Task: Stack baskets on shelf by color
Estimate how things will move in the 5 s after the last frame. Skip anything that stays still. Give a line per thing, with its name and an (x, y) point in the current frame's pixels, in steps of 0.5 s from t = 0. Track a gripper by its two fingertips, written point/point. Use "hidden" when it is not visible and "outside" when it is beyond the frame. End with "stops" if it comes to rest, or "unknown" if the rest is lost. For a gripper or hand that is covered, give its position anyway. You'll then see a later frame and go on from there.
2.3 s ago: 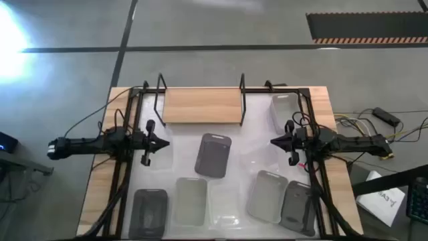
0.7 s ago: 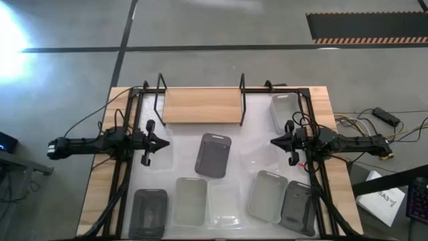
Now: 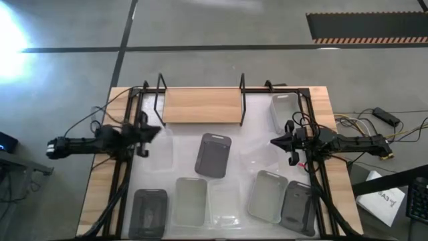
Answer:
dark gray basket: (213, 155) (213, 155) (213, 155) (213, 155) (213, 155) (214, 151) (215, 143) (213, 114) (216, 99) (224, 99) (224, 99)
robot's left gripper: (164, 129)/(164, 129) (178, 120)/(178, 120) (208, 142)/(208, 144) (210, 158)/(209, 167) (209, 170)/(208, 177) (209, 170)/(209, 171) (211, 162)/(211, 162) (210, 129)/(210, 129) (216, 113)/(216, 113) (224, 115)/(224, 115) (227, 114)/(227, 114)

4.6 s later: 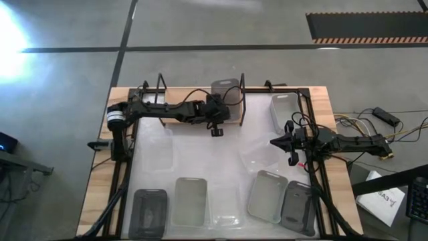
pale green basket: (191, 202) (191, 202) (191, 202) (191, 202) (191, 202) (191, 202) (191, 202) (191, 202) (191, 202) (191, 202) (187, 171)
robot's left gripper: (226, 115)/(226, 115) (227, 115)/(227, 115) (226, 114)/(226, 115) (227, 109)/(228, 117) (204, 92)/(206, 94) (210, 92)/(211, 92) (211, 93)/(212, 93) (217, 154)/(217, 154) (203, 204)/(202, 214) (190, 223)/(190, 233) (189, 221)/(190, 223)

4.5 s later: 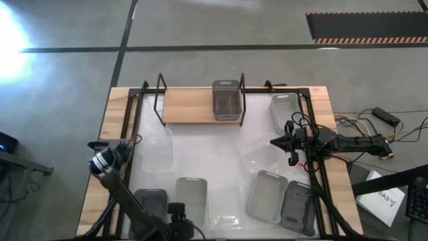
pale green basket: (191, 202) (187, 171) (183, 140) (179, 110) (187, 104) (195, 98) (199, 97) (200, 98) stops
robot's left gripper: (190, 223)/(190, 233) (189, 221)/(190, 223) (194, 198)/(194, 198) (186, 129)/(186, 129) (190, 115)/(190, 115) (197, 117)/(197, 117) (201, 112)/(201, 112) (202, 112)/(202, 115) (202, 109)/(203, 118) (197, 150)/(196, 159) (168, 167)/(170, 175)

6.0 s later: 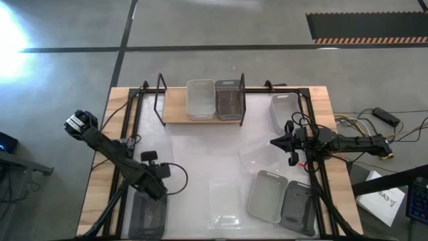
clear plastic basket: (156, 149) (157, 145) (157, 145) (163, 145) (173, 145) (181, 129) (177, 88) (175, 89) (174, 90) (173, 92) (174, 95)
robot's left gripper: (160, 173)/(160, 174) (171, 181)/(171, 181) (167, 173)/(169, 181) (169, 172)/(170, 174) (184, 182)/(184, 182) (193, 153)/(193, 153) (187, 109)/(187, 109) (179, 106)/(179, 106) (175, 109)/(175, 109) (171, 110)/(171, 110) (175, 112)/(175, 112)

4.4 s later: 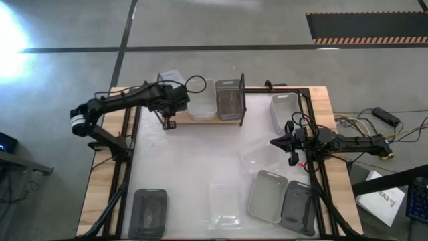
dark gray basket: (148, 214) (148, 214) (148, 214) (148, 214) (148, 214) (148, 214) (148, 214) (148, 214) (165, 196) (182, 179) (209, 130)
robot's left gripper: (171, 110)/(171, 110) (174, 112)/(174, 112) (179, 109)/(179, 112) (184, 110)/(185, 117) (202, 169)/(203, 178) (193, 209)/(192, 219) (144, 234)/outside (147, 235)/outside (162, 227)/(162, 227) (190, 204)/(190, 204) (220, 152)/(220, 152)

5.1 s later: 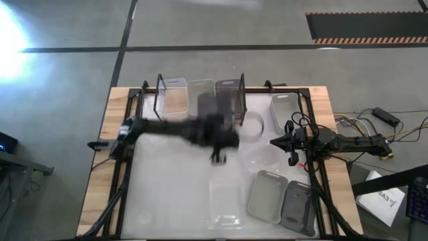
dark gray basket: (215, 116) (226, 79) (226, 86) (228, 88) (229, 88) (229, 90) (226, 90) (225, 90) (225, 91) (227, 92) (224, 90)
robot's left gripper: (225, 136)/(225, 136) (238, 100)/(238, 100) (236, 106)/(236, 106) (236, 107)/(237, 110) (231, 103)/(232, 109) (228, 110)/(228, 110) (223, 109)/(223, 109) (224, 107)/(224, 109) (225, 106)/(226, 111) (227, 107)/(227, 108) (221, 106)/(221, 106)

